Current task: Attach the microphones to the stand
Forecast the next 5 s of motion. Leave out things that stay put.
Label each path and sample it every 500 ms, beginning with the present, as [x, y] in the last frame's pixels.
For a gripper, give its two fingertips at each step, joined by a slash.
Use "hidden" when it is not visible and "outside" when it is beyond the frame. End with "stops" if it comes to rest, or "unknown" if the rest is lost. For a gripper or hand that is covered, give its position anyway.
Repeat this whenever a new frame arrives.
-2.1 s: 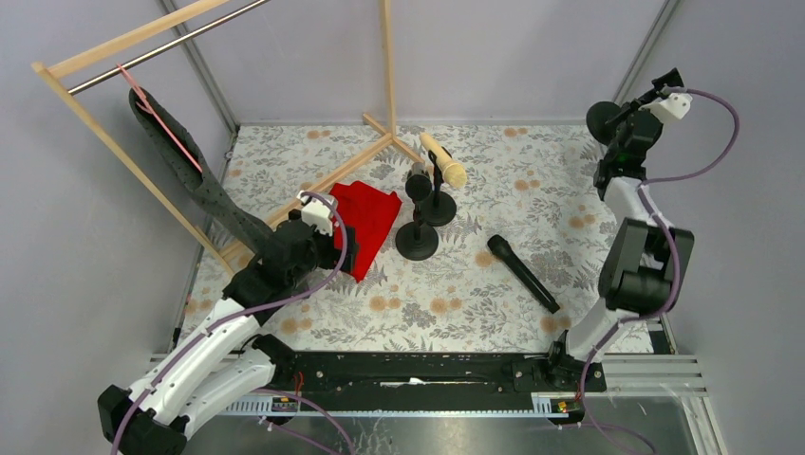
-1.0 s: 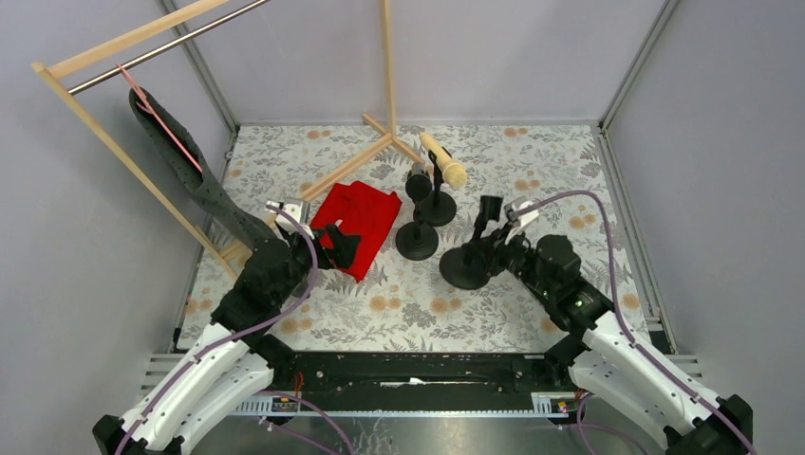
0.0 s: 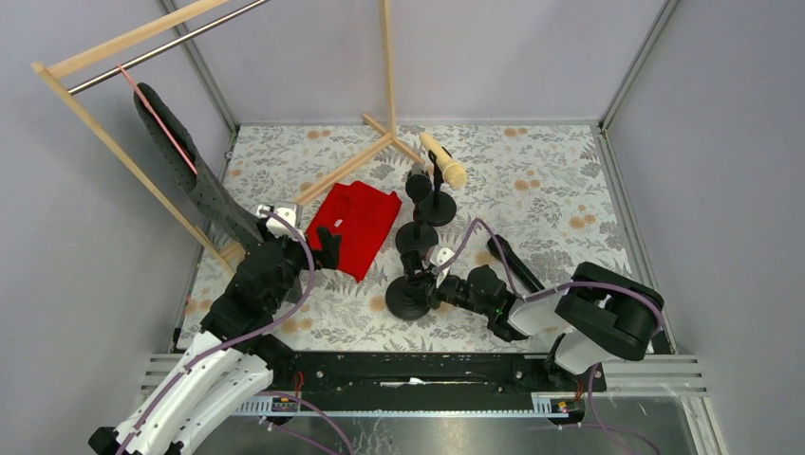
cream microphone with stand: [440, 182] [440, 182] [440, 182] [441, 182] [448, 176] [455, 170] [481, 162] [511, 159] [517, 181] [520, 203] [521, 190]
robot's right gripper: [401, 282]/[403, 278] [402, 283]/[413, 264] [445, 267]/[466, 248] [447, 222]/[469, 213] [433, 193]/[451, 188] [440, 175]/[446, 174] [469, 162]/[474, 162] [514, 159]/[529, 160] [510, 181]/[536, 182] [511, 194]/[531, 193] [513, 174]/[522, 174]

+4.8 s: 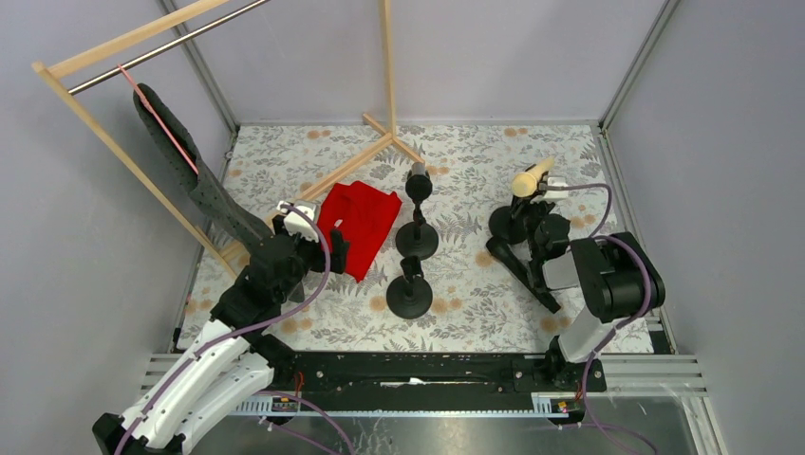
cream microphone with stand: [519, 201] [525, 167] [528, 148] stops
black microphone with stand: [418, 214] [418, 214] [418, 214] [418, 214] [418, 214] [417, 213] [419, 207] [440, 190] [496, 164] stops
robot's right gripper: [516, 183]/[525, 183] [514, 146]/[522, 146] [515, 138]/[536, 137] [516, 166]/[539, 166] [446, 233]/[463, 223] [414, 236]/[428, 224] [410, 215]/[413, 212] [431, 202]/[436, 200] [492, 178]/[497, 178] [475, 189]/[498, 184] [483, 207]/[509, 201]

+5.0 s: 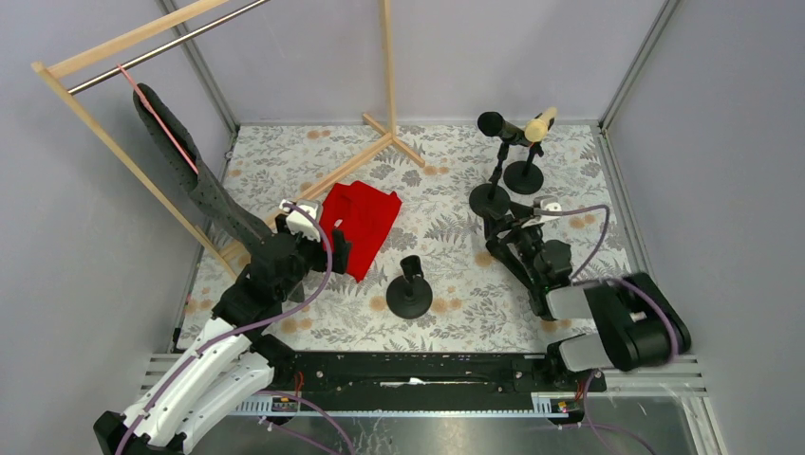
black round-base stand with clip: [409, 290] [409, 290] [409, 290] [406, 291] [410, 284] [421, 278] [426, 277] stops
robot's left gripper: [315, 232]/[351, 242] [330, 236]/[363, 241] [355, 280]/[384, 284] [354, 275]/[383, 278] [354, 273]/[383, 278] [363, 273]/[391, 284] [378, 263]/[404, 285] [394, 263]/[417, 290] stops
robot's right gripper: [484, 206]/[509, 200] [461, 248]/[482, 235] [431, 283]/[445, 271] [404, 294]/[412, 279] [402, 277]/[404, 273] [420, 271]/[423, 267] [427, 274]/[444, 252] [473, 248]/[500, 242] [497, 247]/[527, 244] [498, 262]/[522, 248] [506, 266]/[522, 257]

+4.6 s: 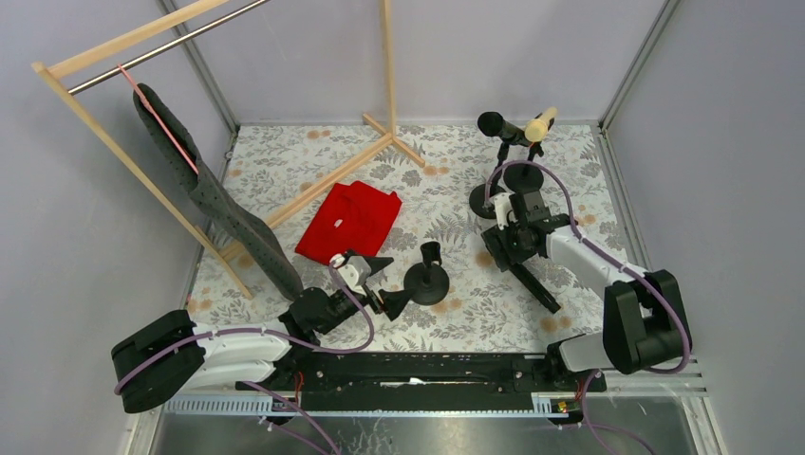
black handheld microphone: [522, 273] [520, 261] [517, 249] [515, 239] [515, 238] [515, 239] [517, 237] [522, 221] [515, 202] [484, 210] [462, 219]
robot's left gripper: [395, 259]/[418, 287] [395, 259]/[418, 287] [395, 260]/[418, 287] [400, 254]/[424, 282] [418, 239]/[438, 268] [432, 240]/[443, 263] [441, 253]/[444, 262] [448, 265]/[450, 274] stops
robot's right gripper: [499, 264]/[522, 250] [507, 263]/[521, 256] [505, 259]/[516, 254] [503, 222]/[515, 219] [505, 220]/[517, 216] [503, 221]/[515, 217] [504, 223]/[516, 218] [510, 212]/[521, 207] [506, 188]/[516, 180] [473, 197]/[480, 188] [450, 204]/[459, 194]

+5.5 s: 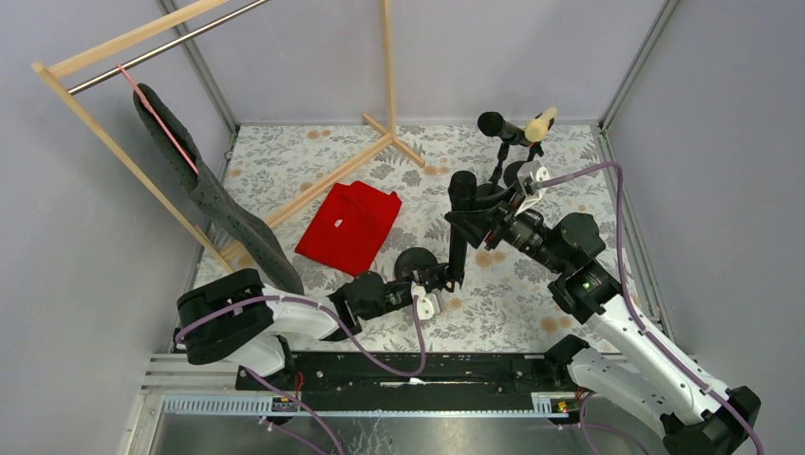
black handheld microphone: [460, 224] [460, 228] [460, 232] [461, 236] [462, 240] [462, 243] [460, 245] [460, 248] [459, 249] [457, 251] [454, 254]
robot's right gripper: [447, 212]/[455, 203] [446, 219]/[454, 209] [449, 223]/[457, 212] [448, 227]/[455, 216] [450, 235]/[457, 224] [450, 237]/[457, 226] [446, 241]/[453, 229] [446, 243]/[453, 232] [445, 245]/[452, 234] [442, 248]/[450, 237] [438, 250]/[446, 240]

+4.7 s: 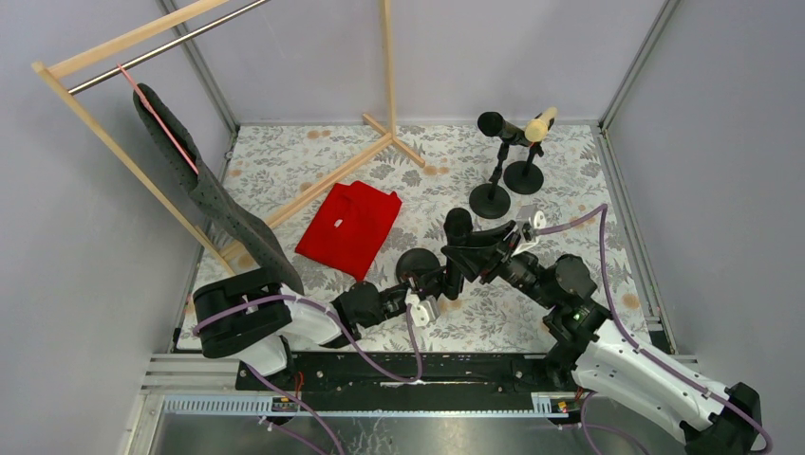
black round-base stand with clip: [424, 271] [423, 271] [423, 271] [423, 271] [423, 271] [423, 271] [422, 271] [420, 270] [422, 270] [438, 273] [438, 254]
black handheld microphone: [455, 251] [453, 255] [451, 258] [450, 262] [450, 264] [449, 265] [447, 264] [438, 257] [440, 255] [444, 241] [436, 211]
robot's left gripper: [448, 267]/[451, 276] [447, 267]/[450, 276] [446, 266]/[449, 275] [444, 265]/[448, 274] [444, 264]/[448, 273] [444, 264]/[448, 273] [443, 264]/[448, 272] [438, 259]/[443, 267] [438, 258]/[443, 266] [454, 254]/[459, 262] [446, 225]/[452, 231]
robot's right gripper: [441, 248]/[448, 238] [437, 252]/[445, 242] [436, 257]/[444, 247] [435, 260]/[444, 251] [435, 262]/[444, 254] [435, 263]/[444, 255] [433, 261]/[443, 252] [419, 255]/[433, 244] [428, 264]/[446, 248] [465, 255]/[486, 241] [473, 263]/[495, 251]

